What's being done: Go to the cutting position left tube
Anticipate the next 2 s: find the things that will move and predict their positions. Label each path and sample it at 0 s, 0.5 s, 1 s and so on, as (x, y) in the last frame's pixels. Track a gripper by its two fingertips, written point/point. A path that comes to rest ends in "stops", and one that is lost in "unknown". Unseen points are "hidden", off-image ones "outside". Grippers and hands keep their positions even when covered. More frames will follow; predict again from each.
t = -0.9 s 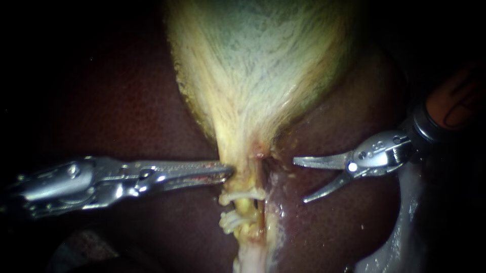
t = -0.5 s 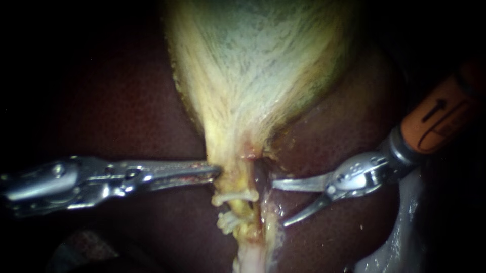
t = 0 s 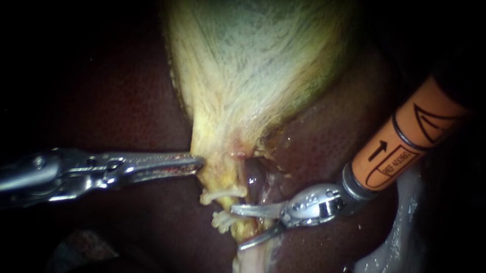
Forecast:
left gripper: (205, 161)/(201, 168) (200, 168)/(196, 175) (203, 170)/(199, 178) (207, 172)/(203, 180) (209, 174)/(205, 181)
right gripper: (231, 209)/(239, 248) (232, 197)/(245, 235) (225, 200)/(229, 238) (217, 203)/(213, 241) (213, 205)/(204, 243)

